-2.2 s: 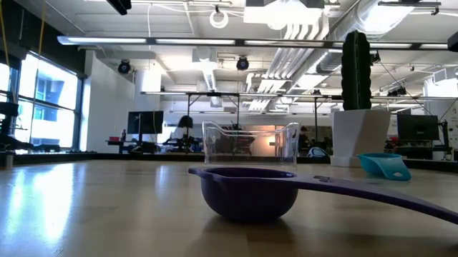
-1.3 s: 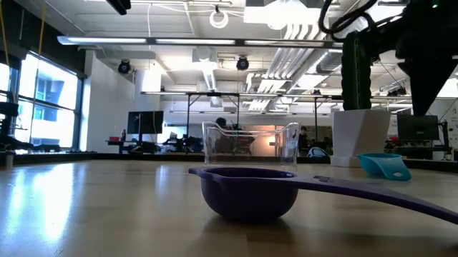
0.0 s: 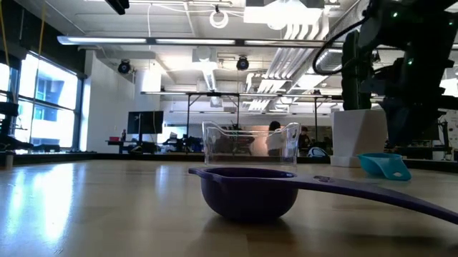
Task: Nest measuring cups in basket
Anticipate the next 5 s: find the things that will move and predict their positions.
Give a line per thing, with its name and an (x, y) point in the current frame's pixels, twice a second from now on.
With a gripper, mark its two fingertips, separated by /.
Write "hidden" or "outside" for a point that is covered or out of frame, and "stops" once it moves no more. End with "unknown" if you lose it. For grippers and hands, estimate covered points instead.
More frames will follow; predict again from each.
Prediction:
teal measuring cup: (384, 166) (384, 151) (383, 137) (395, 109) (445, 44) hidden hidden hidden hidden hidden hidden
robot's right gripper: (391, 145)/(400, 146) (386, 160)/(396, 160) (391, 161)/(392, 161) (373, 110)/(373, 110) outside outside outside outside outside outside outside

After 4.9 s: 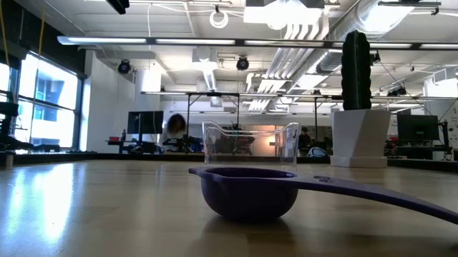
robot's left gripper: (125, 14)/(128, 9) (125, 14)/(128, 9) (125, 14)/(128, 9) (125, 14)/(128, 9) (129, 13)/(132, 7) (134, 17)/(138, 12) (140, 17)/(145, 12) (144, 15)/(149, 9) (143, 16)/(149, 10) (146, 21)/(151, 16) (147, 24)/(153, 20)
robot's right gripper: outside outside outside outside outside outside outside (384, 113)/(384, 113) (247, 52)/(251, 67) (221, 55)/(225, 72) (236, 104)/(238, 118)

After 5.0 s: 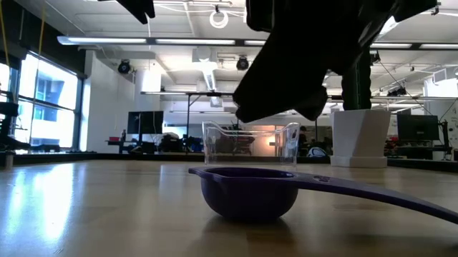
purple measuring cup: (283, 193) (283, 193) (287, 165) (292, 138) (297, 111) hidden hidden hidden hidden hidden hidden
robot's right gripper: (236, 104)/(238, 118) (241, 132)/(242, 145) (253, 160)/(253, 171) (261, 196)/(262, 201) (244, 137)/(244, 138) (294, 58)/(294, 58) (415, 34)/(415, 34) outside outside outside outside

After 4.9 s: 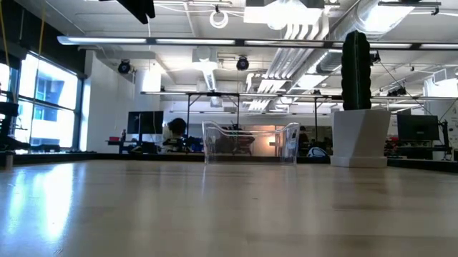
teal measuring cup: hidden hidden hidden hidden hidden hidden hidden hidden (414, 121) (334, 126) (292, 128)
purple measuring cup: hidden hidden hidden hidden hidden hidden hidden hidden (415, 115) (334, 121) (292, 125)
orange measuring cup with nested colourful cups: hidden hidden hidden hidden hidden hidden hidden hidden (411, 155) (332, 153) (288, 151)
robot's right gripper: outside outside outside outside outside outside outside outside outside (370, 145)/(371, 145) (325, 147)/(325, 147)

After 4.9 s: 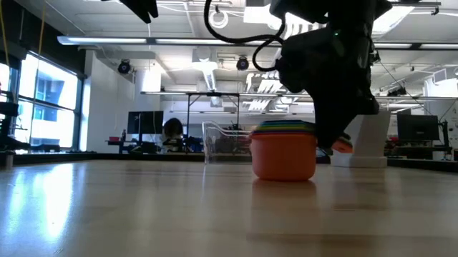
robot's right gripper: (323, 150)/(323, 150) (320, 98)/(320, 99) (303, 87)/(305, 94) (300, 90)/(293, 101) (319, 111)/(302, 117) (327, 134)/(310, 137) (343, 152)/(323, 152) (340, 152)/(322, 152) (335, 151)/(326, 152) (333, 151)/(327, 152) (329, 151)/(323, 151)

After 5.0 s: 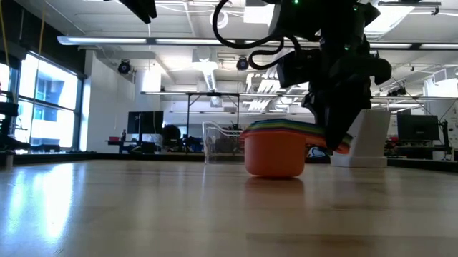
teal measuring cup: (285, 127) (266, 108) (250, 76) (247, 75) (244, 118) (241, 134) (242, 138) stops
purple measuring cup: (285, 124) (266, 105) (250, 74) (248, 73) (245, 115) (241, 132) (242, 136) stops
orange measuring cup with nested colourful cups: (280, 148) (261, 126) (244, 88) (242, 82) (240, 126) (239, 144) (241, 149) stops
robot's left gripper: (150, 24)/(155, 19) (151, 24)/(156, 20) (152, 31)/(157, 27) (158, 40)/(164, 38) (160, 45)/(165, 45) (159, 48)/(164, 48) (159, 48)/(164, 48) (159, 48)/(164, 48) (159, 48)/(164, 48) (162, 50)/(166, 48) (154, 39)/(157, 33)
robot's right gripper: (329, 151)/(323, 151) (305, 139)/(303, 141) (258, 84)/(261, 86) (257, 86)/(261, 88) (258, 128)/(262, 129) (257, 144)/(261, 144) (262, 147)/(265, 147) (259, 147)/(266, 147) (253, 128)/(261, 129) (239, 75)/(244, 89) (240, 43)/(245, 53)

